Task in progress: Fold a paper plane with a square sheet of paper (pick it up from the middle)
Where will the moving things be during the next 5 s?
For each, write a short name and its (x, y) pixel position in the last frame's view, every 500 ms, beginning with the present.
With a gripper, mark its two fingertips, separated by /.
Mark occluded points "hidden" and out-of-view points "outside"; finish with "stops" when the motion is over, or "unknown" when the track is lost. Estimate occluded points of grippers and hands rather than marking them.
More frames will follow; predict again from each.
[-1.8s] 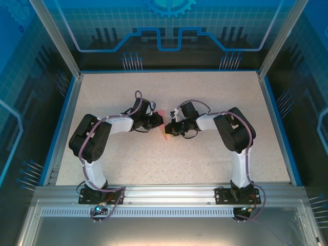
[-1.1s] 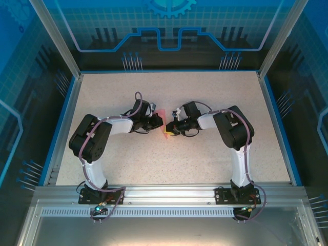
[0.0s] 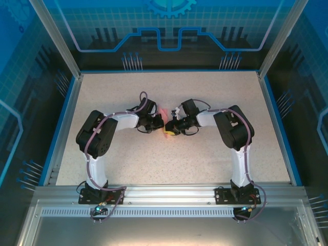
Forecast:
pink folded paper plane: (162, 119) (162, 119) (162, 119) (162, 119) (162, 119) (162, 119) (162, 119) (162, 119) (162, 120) (164, 122) (166, 126)
robot's left gripper: (162, 126)/(162, 126) (162, 126)/(162, 126) (162, 126)/(163, 126) (162, 126)/(163, 126) (162, 126)/(163, 126) (163, 126)/(163, 126) (163, 126)/(163, 126) (163, 126)/(163, 126) (163, 126)/(163, 126) (162, 126)/(165, 126) (165, 126)/(169, 125)
robot's right gripper: (164, 132)/(165, 133) (165, 134)/(166, 134) (166, 134)/(167, 134) (166, 136)/(167, 136) (167, 136)/(167, 136) (167, 131)/(168, 131) (166, 135)/(166, 135) (168, 137)/(168, 137) (166, 134)/(166, 134) (167, 137)/(167, 137) (173, 144)/(173, 144)

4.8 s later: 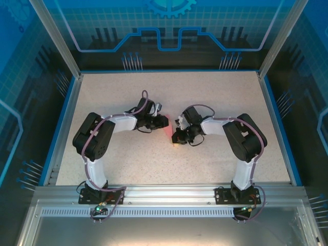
robot's left gripper: (164, 125)/(168, 124) (167, 127)/(170, 126) (167, 125)/(170, 125) (165, 127)/(168, 127) (165, 127)/(169, 127) (161, 120)/(164, 120) (154, 114)/(157, 113) (165, 125)/(167, 125) (170, 138)/(171, 138) (168, 133)/(170, 133) (163, 124)/(164, 123)

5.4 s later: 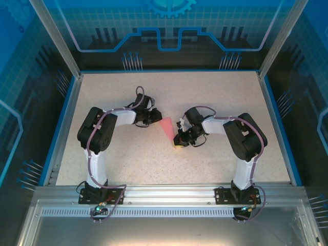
pink folded paper plane: (167, 128) (167, 128) (168, 128) (169, 129) (170, 129) (171, 129) (172, 128) (170, 131) (166, 136) (162, 140) (162, 140)
robot's left gripper: (158, 119)/(160, 118) (144, 114)/(151, 111) (149, 119)/(160, 116) (161, 129)/(171, 127) (162, 128)/(166, 127) (161, 123)/(161, 122) (162, 118)/(162, 118) (163, 130)/(163, 130) (159, 136)/(159, 135) (155, 139)/(155, 139) (155, 139)/(155, 139)
robot's right gripper: (174, 146)/(174, 146) (173, 142)/(176, 143) (178, 119)/(188, 120) (189, 125)/(204, 129) (190, 125)/(205, 130) (188, 126)/(203, 130) (184, 121)/(199, 125) (175, 132)/(185, 133) (169, 139)/(177, 139) (161, 145)/(170, 144) (162, 145)/(169, 144)

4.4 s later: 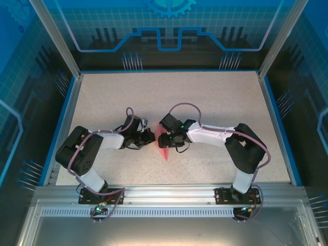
pink folded paper plane: (162, 140) (162, 140) (162, 140) (162, 140) (161, 138) (160, 133) (159, 131) (158, 131) (156, 119) (154, 112) (153, 112)
robot's left gripper: (155, 139)/(155, 139) (155, 139)/(155, 139) (155, 139)/(155, 139) (155, 139)/(155, 139) (152, 138)/(154, 137) (129, 133)/(137, 129) (127, 135)/(135, 130) (127, 135)/(135, 131) (126, 136)/(135, 131) (118, 136)/(132, 129) (116, 135)/(130, 128)
robot's right gripper: (162, 144)/(172, 144) (161, 145)/(170, 144) (160, 146)/(167, 145) (159, 147)/(166, 145) (164, 146)/(166, 146) (161, 135)/(162, 135) (160, 137)/(163, 137) (159, 137)/(161, 137) (158, 127)/(158, 127) (156, 120)/(157, 119) (152, 119)/(157, 118)

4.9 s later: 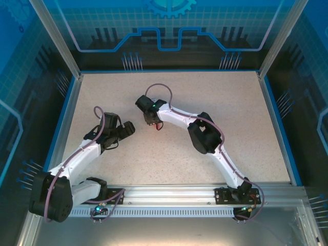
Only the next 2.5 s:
robot's left gripper: (116, 135)/(130, 128) (110, 127)/(126, 119) (97, 123)/(115, 116) (98, 122)/(115, 118) (105, 117)/(121, 116) (107, 115)/(123, 114)
robot's right gripper: (153, 120)/(157, 119) (152, 103)/(168, 101) (214, 107)/(234, 109) (227, 115)/(246, 119) (217, 114)/(235, 113) (213, 115)/(230, 113)

